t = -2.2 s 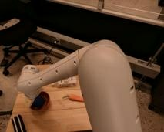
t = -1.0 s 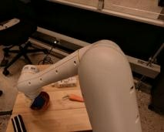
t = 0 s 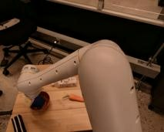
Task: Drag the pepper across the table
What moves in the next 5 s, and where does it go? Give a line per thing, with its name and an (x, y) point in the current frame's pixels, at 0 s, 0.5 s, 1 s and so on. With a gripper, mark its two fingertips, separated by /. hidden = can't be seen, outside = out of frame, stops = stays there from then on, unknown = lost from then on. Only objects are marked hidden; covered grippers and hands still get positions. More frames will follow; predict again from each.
robot's right gripper: (26, 107)/(39, 89) (34, 102)/(45, 83) (51, 103)/(62, 84) (67, 101)/(77, 83) (71, 99)/(78, 81) (72, 98)/(78, 81) (71, 101)/(77, 82) (73, 105)/(79, 88) (73, 105)/(78, 88) (71, 107)/(73, 90) (72, 104)/(74, 88)

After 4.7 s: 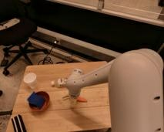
orange pepper: (76, 98) (76, 98) (76, 98) (76, 98) (76, 99) (78, 99) (80, 99) (84, 99) (89, 100) (93, 101) (98, 102)
robot's right gripper: (71, 105)/(73, 89) (72, 105)/(74, 89) (73, 103)/(74, 93) (73, 102)/(74, 92) (74, 103)/(76, 93) (77, 101)/(78, 95) (80, 101)/(81, 96) (84, 101)/(85, 96) (89, 102)/(90, 97) (94, 103)/(95, 98) (98, 103)/(99, 99)

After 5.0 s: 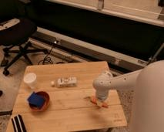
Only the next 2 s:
orange pepper: (98, 102) (101, 103) (103, 106) (106, 108) (108, 109)
robot's right gripper: (98, 103)/(99, 99) (101, 105)/(103, 100) (104, 107)/(105, 102) (106, 109)/(108, 104) (108, 111)/(110, 105)

